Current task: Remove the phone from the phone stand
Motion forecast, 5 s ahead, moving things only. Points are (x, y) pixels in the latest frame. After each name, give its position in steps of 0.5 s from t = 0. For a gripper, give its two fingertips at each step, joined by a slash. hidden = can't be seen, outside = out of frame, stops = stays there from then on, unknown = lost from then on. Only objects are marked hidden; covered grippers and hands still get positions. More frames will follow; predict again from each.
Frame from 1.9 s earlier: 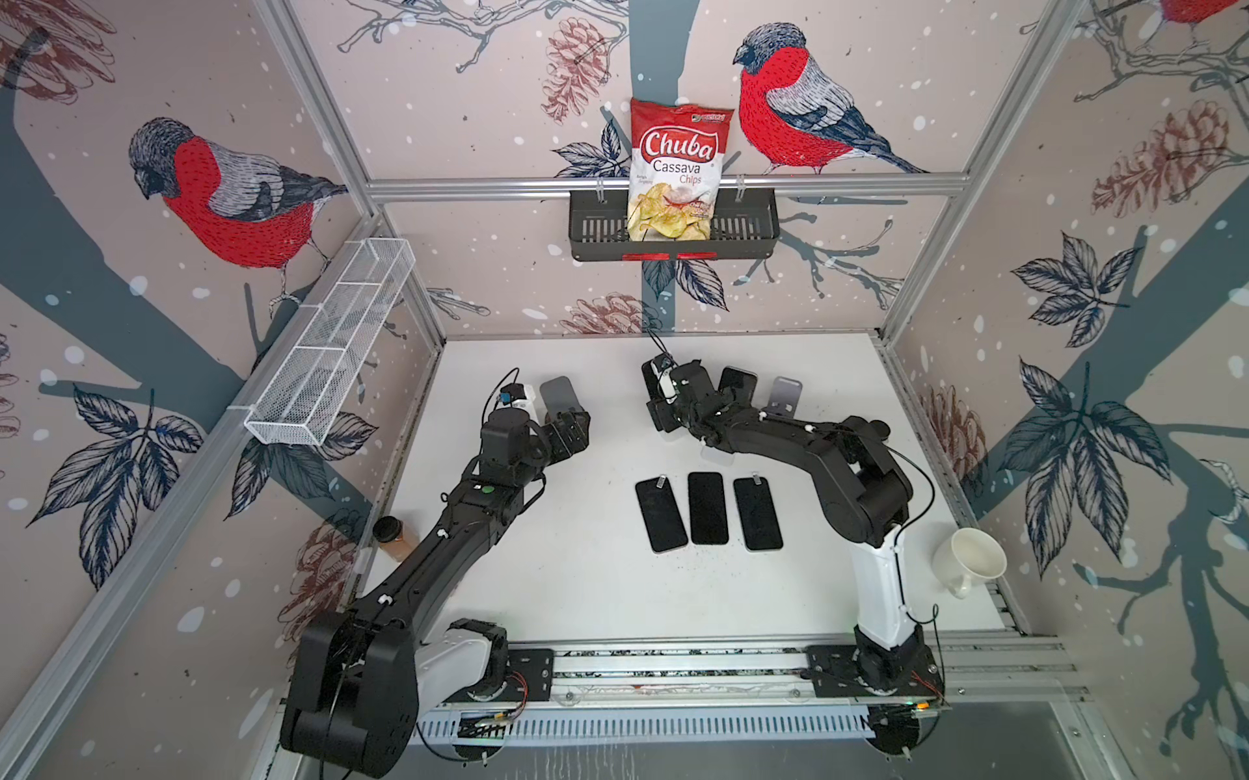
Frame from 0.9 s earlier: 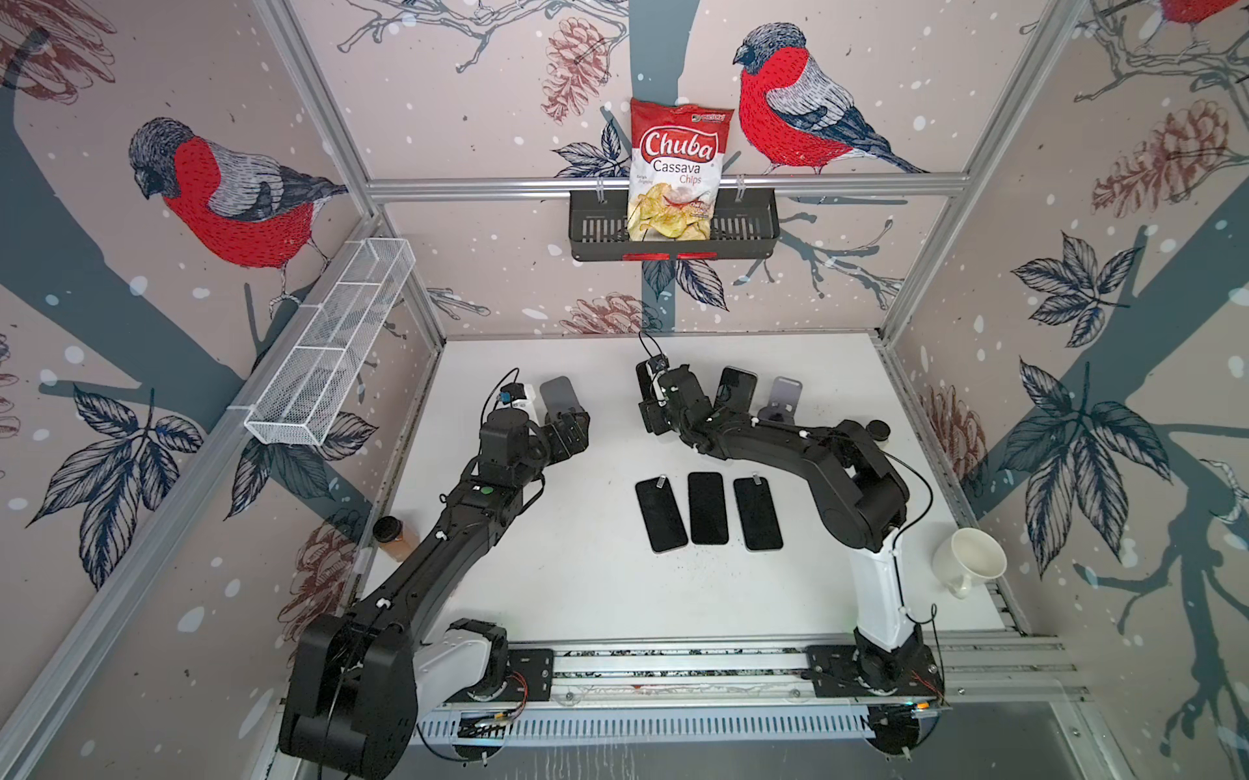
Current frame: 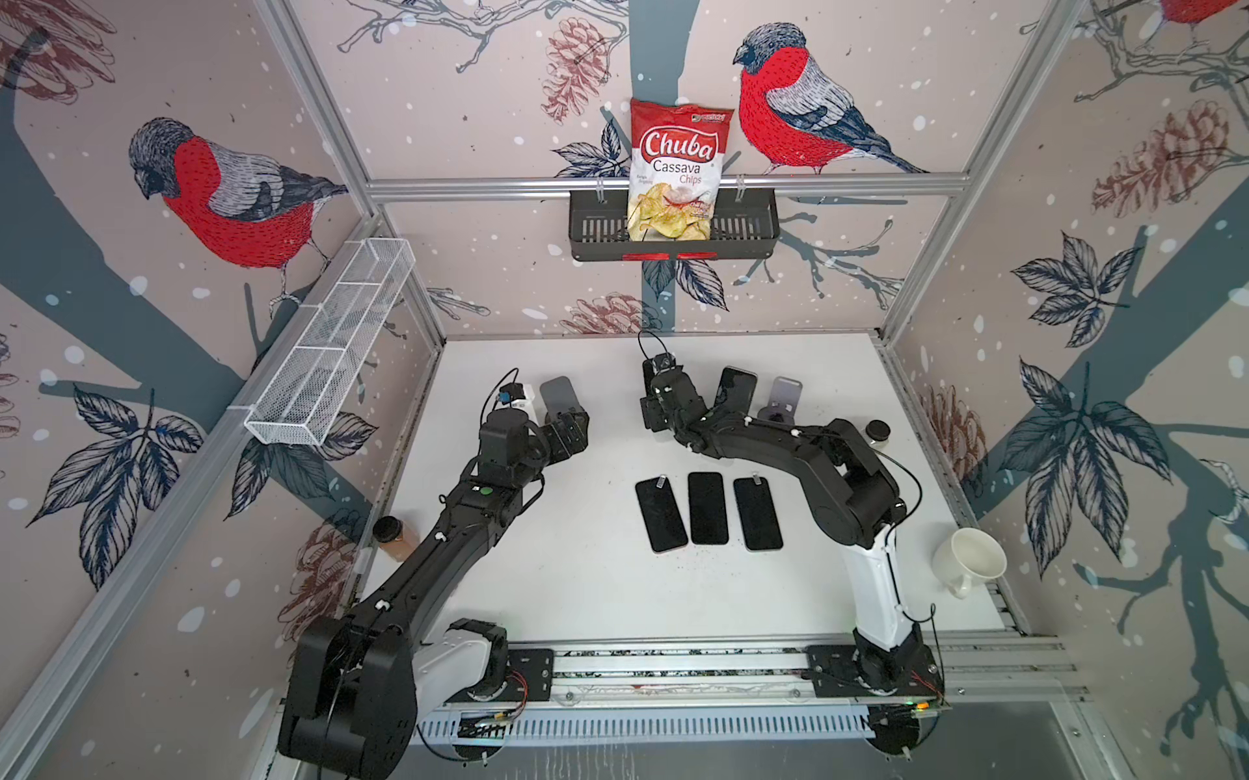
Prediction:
robot's left gripper: (549, 430)/(586, 416) (550, 432)/(587, 418) (550, 434)/(587, 420) (562, 435)/(598, 422) (582, 430)/(617, 421) (588, 428)/(622, 420) (588, 426)/(622, 418) (587, 425)/(621, 417) (584, 428)/(619, 420) stops

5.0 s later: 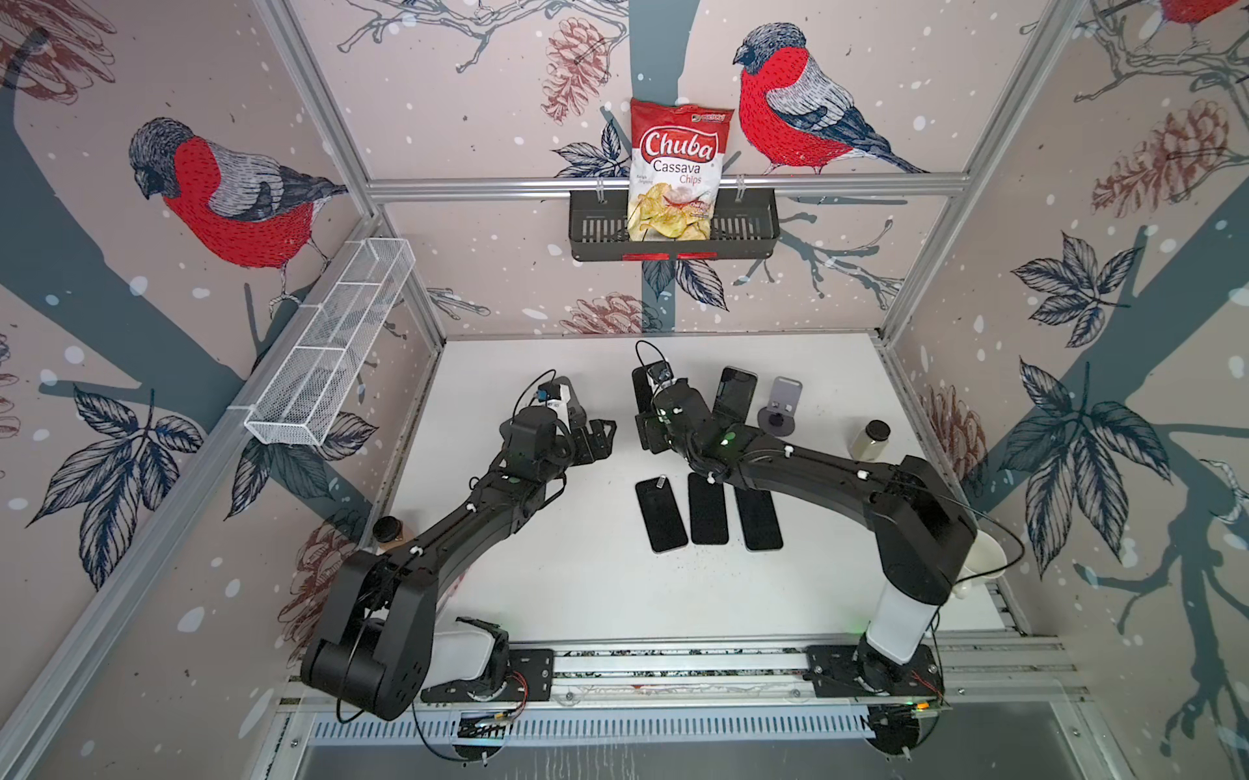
black phone: (652, 394) (639, 420) (632, 431) (624, 441) (623, 439) (621, 443) (620, 448) (618, 455) (615, 464) (611, 480) (609, 482)
robot's left gripper: (579, 431)/(615, 425) (589, 438)/(618, 438) (609, 429)/(624, 430) (616, 425)/(620, 425) (613, 426)/(615, 426) (613, 430)/(616, 430) (611, 438)/(614, 438) (611, 440)/(613, 440) (606, 450)/(609, 449) (601, 461)/(607, 459) (588, 454)/(609, 449)
robot's right gripper: (637, 418)/(671, 406) (628, 454)/(659, 438) (622, 458)/(653, 440) (613, 463)/(643, 444) (610, 465)/(640, 445) (603, 467)/(637, 444) (607, 464)/(639, 443) (602, 473)/(633, 453) (600, 480)/(629, 462) (597, 495)/(626, 477) (598, 496)/(628, 479)

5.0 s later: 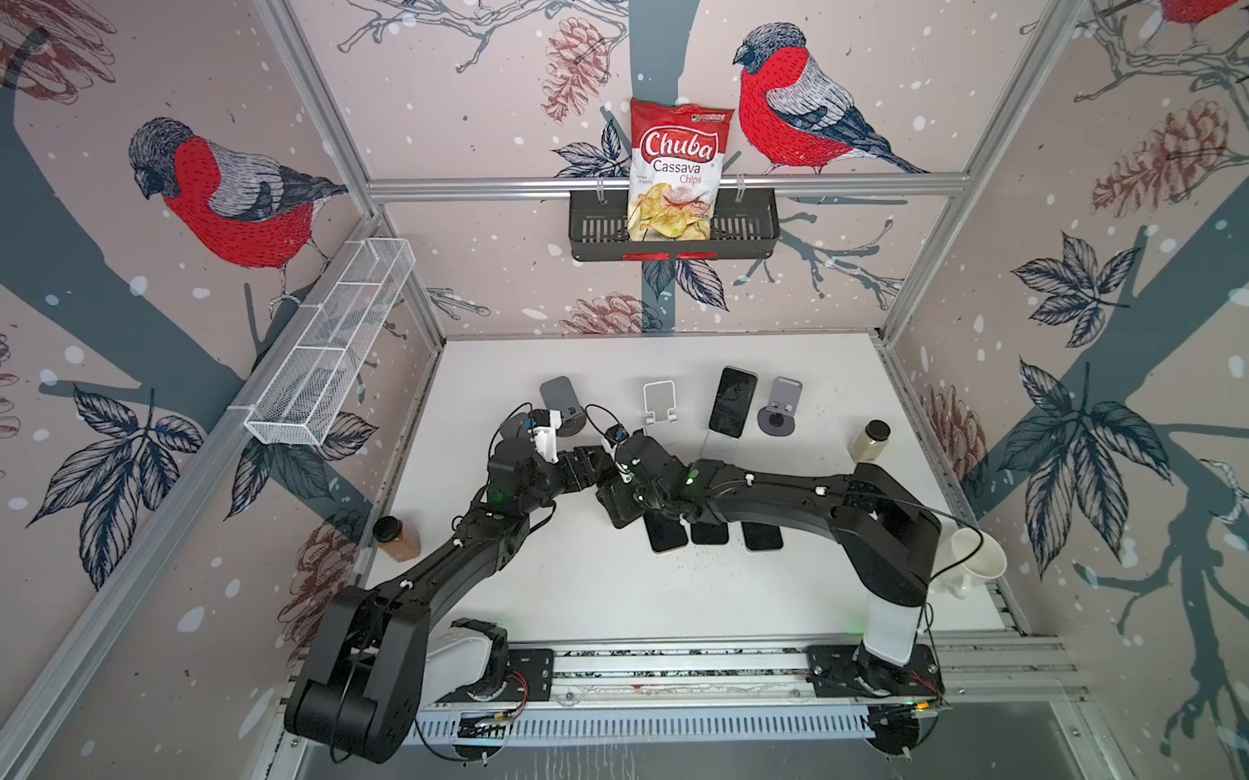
black phone: (609, 482) (609, 488) (616, 513) stops
robot's left gripper: (588, 454)/(609, 449) (541, 446)/(574, 431) (536, 451)/(569, 434) (538, 454)/(571, 437) (539, 456)/(571, 439) (541, 457)/(573, 440) (544, 455)/(576, 439) (543, 449)/(576, 434) (541, 444)/(574, 430) (553, 443)/(587, 431) (565, 435)/(599, 426)
robot's right gripper: (598, 496)/(628, 479) (594, 498)/(625, 483) (600, 520)/(632, 507) (601, 531)/(634, 520) (600, 530)/(633, 519) (600, 528)/(633, 517) (598, 529)/(635, 515) (600, 514)/(641, 499) (634, 453)/(679, 444) (647, 423)/(692, 414) (641, 406)/(684, 396)

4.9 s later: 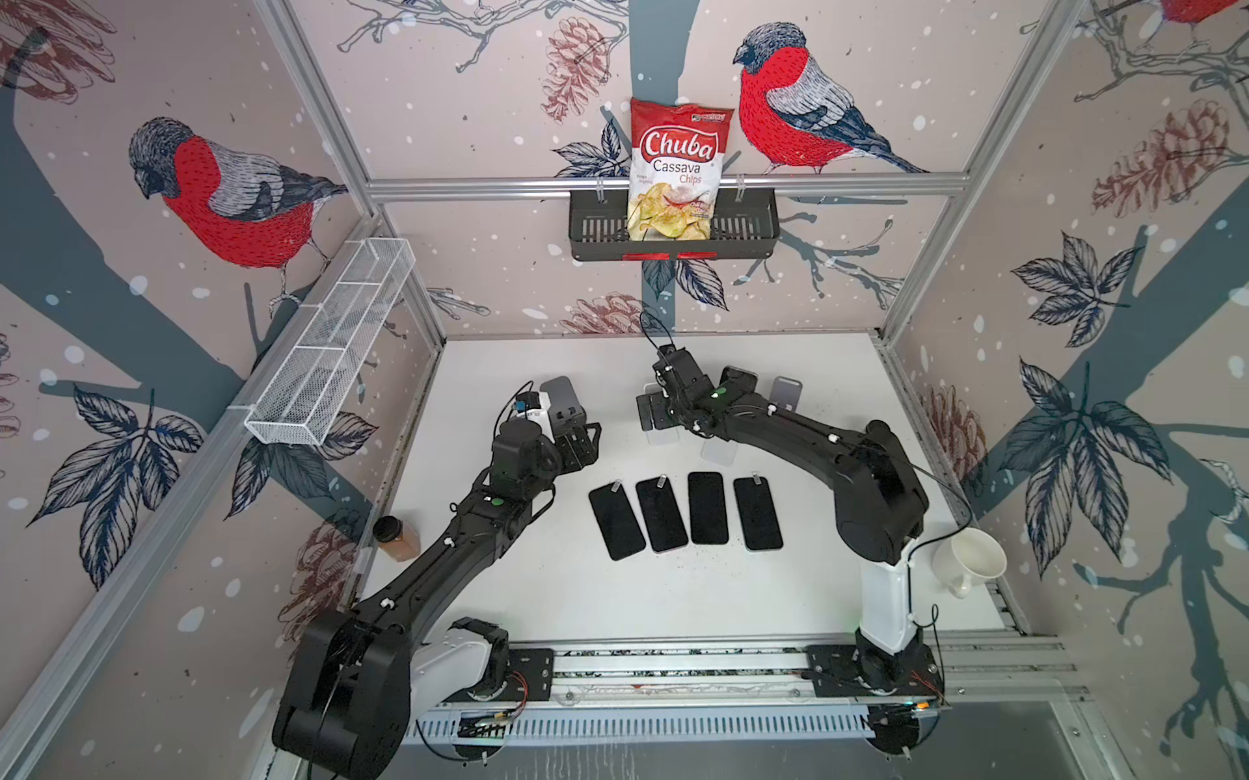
white phone stand: (660, 406) (660, 408) (659, 409) (657, 409) (641, 406) (627, 404) stops
robot's left gripper: (565, 436)/(599, 427) (566, 435)/(600, 426) (566, 436)/(600, 428) (566, 436)/(600, 428) (566, 437)/(600, 429) (565, 438)/(599, 430) (564, 438)/(599, 431) (569, 430)/(605, 426) (615, 427)/(652, 435) (664, 413)/(701, 429) (707, 403)/(743, 424)
robot's right gripper: (641, 409)/(685, 399) (640, 400)/(683, 391) (641, 397)/(677, 390) (640, 396)/(669, 390) (622, 385)/(650, 377) (600, 394)/(627, 384) (593, 390)/(628, 378) (605, 367)/(646, 356) (655, 373)/(703, 370) (739, 370)/(790, 380) (805, 363)/(855, 383)

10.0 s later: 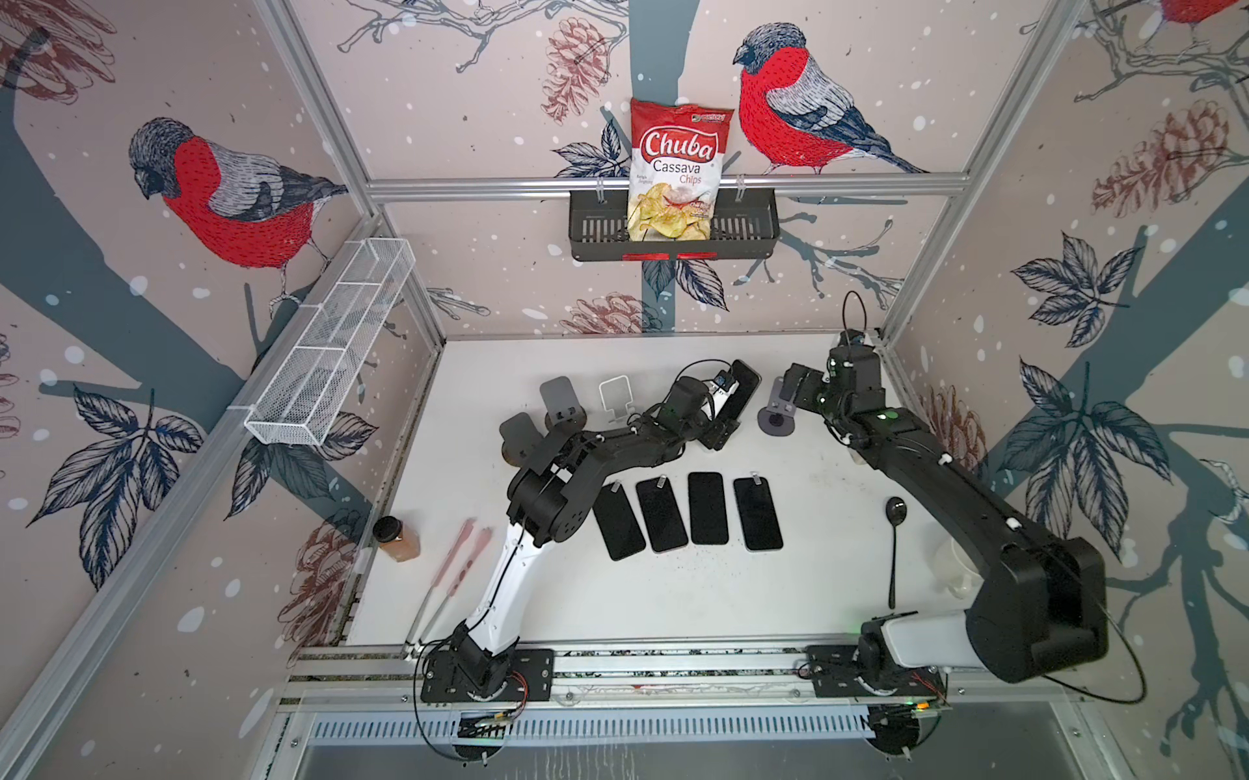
robot's right gripper: (787, 374)/(833, 389) (785, 375)/(832, 389) (783, 375)/(830, 389) (780, 376)/(826, 389) (773, 373)/(818, 386) (761, 374)/(803, 384) (749, 385)/(778, 386) (739, 383)/(759, 381) (733, 385)/(745, 383) stops

